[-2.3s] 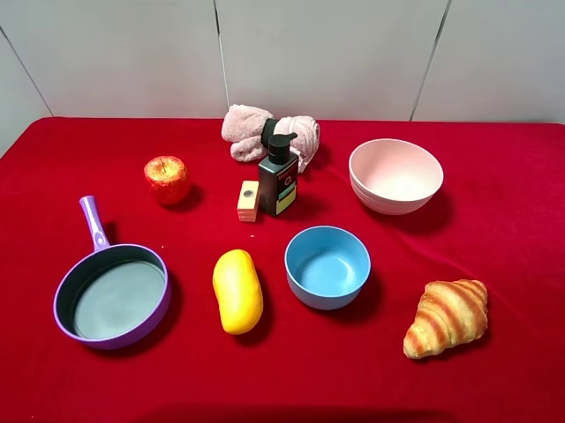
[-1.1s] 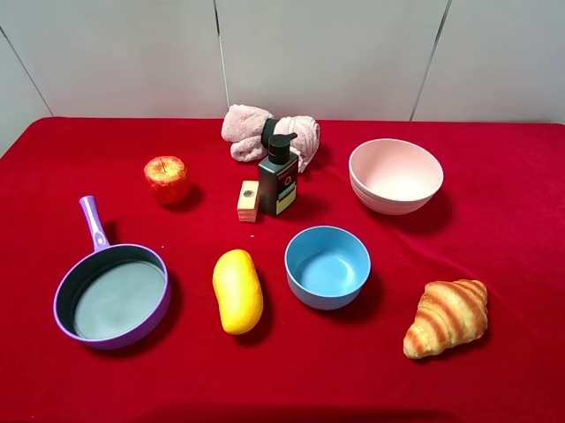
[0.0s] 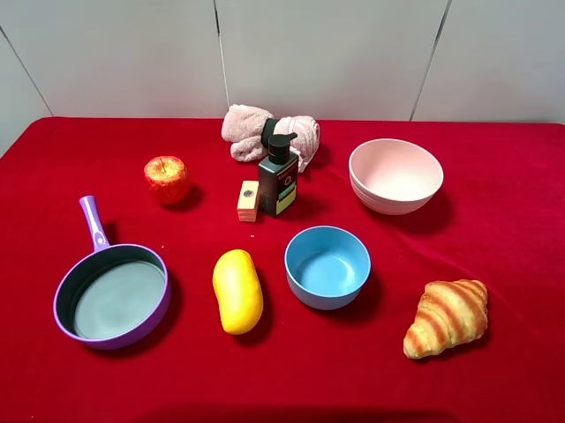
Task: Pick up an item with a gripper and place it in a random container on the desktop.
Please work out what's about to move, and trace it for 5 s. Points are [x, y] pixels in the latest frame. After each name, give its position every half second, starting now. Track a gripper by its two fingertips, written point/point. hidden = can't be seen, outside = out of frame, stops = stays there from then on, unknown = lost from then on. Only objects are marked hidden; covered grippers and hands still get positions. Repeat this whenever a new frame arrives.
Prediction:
black robot gripper: outside outside [528, 249]/[561, 309] [487, 247]/[551, 310] [447, 246]/[540, 312] [421, 261]/[506, 320] [413, 276]/[489, 331] [423, 282]/[492, 339] [416, 292]/[486, 345] [412, 298]/[479, 347] [415, 307]/[469, 345]

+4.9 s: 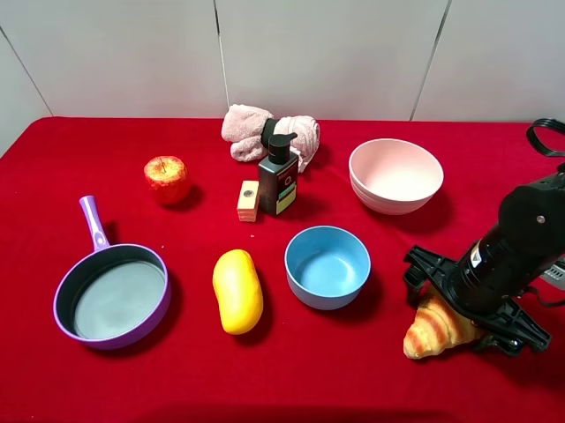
golden croissant: [447, 318] [448, 322] [449, 311] [456, 298] [464, 288] [469, 252] [468, 214] [457, 176] [432, 143] [418, 136] [411, 145]
black robot gripper: [410, 303]/[474, 349] [418, 309]/[466, 343] [420, 299]/[468, 334] [424, 286]/[475, 320] [429, 278]/[486, 308] [430, 247]/[492, 272] [428, 214]/[492, 234] [419, 178]/[481, 192] [399, 145]/[454, 153] [391, 135]/[440, 142] [385, 142]/[433, 148]

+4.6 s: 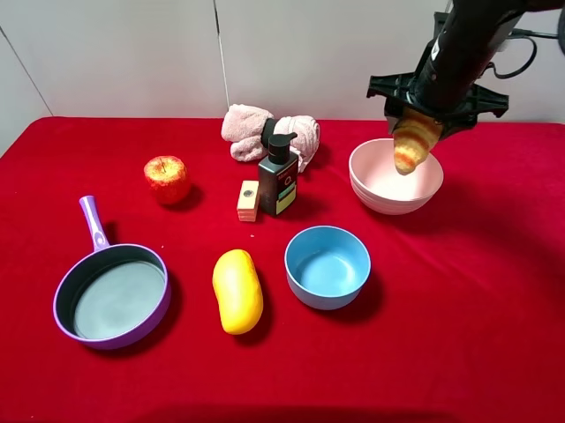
golden croissant: [417, 136] [410, 146] [403, 156] [396, 162] stops
black robot gripper: [390, 134]/[439, 141] [385, 143]/[432, 149] [379, 151]/[427, 157] [373, 152]/[437, 158] [374, 149]/[440, 154] [381, 144]/[450, 146] [391, 142]/[466, 142] [412, 141]/[495, 138] [438, 151]/[530, 151] [490, 179]/[556, 186] outside

